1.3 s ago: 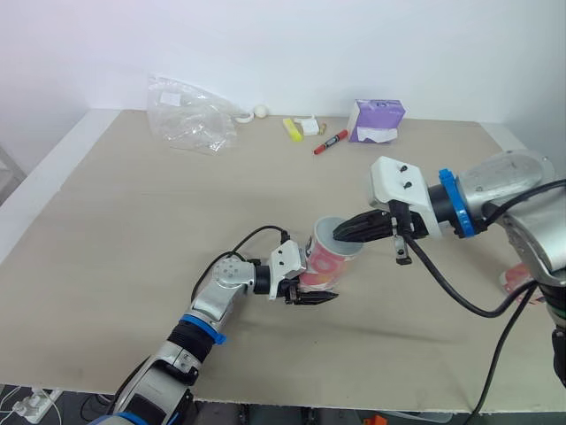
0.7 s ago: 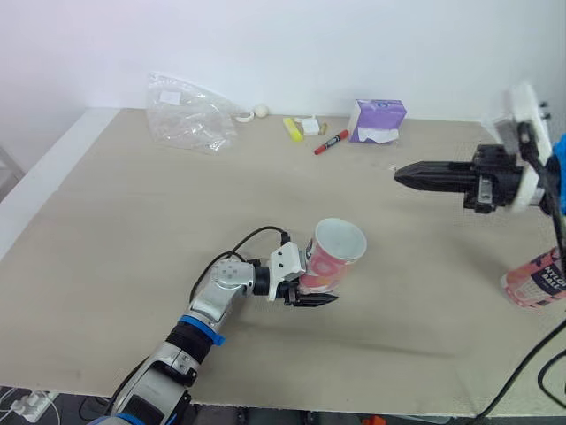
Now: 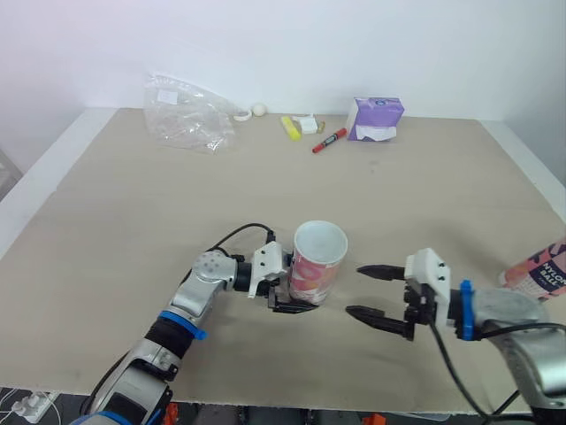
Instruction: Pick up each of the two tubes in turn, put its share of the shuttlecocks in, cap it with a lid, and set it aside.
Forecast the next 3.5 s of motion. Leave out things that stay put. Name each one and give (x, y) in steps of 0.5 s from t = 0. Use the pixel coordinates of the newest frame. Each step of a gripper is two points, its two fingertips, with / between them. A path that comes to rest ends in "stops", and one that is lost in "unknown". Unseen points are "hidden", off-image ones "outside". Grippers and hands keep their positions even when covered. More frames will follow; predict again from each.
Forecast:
pink tube with white lid: (317, 262) (319, 261) (310, 258) (303, 258) (296, 258) (406, 243) (496, 239) (493, 236)
left gripper: (319, 306)/(318, 262) (286, 301)/(285, 258) (286, 302)/(279, 259) (284, 304)/(276, 260) (282, 306)/(272, 261) (294, 300)/(286, 256) (302, 301)/(294, 255) (302, 301)/(294, 256)
right gripper: (345, 308)/(356, 270) (317, 302)/(327, 266) (288, 295)/(304, 262) (280, 293)/(298, 261) (272, 291)/(291, 259) (364, 267)/(394, 248) (442, 254)/(482, 246) (440, 251)/(478, 243)

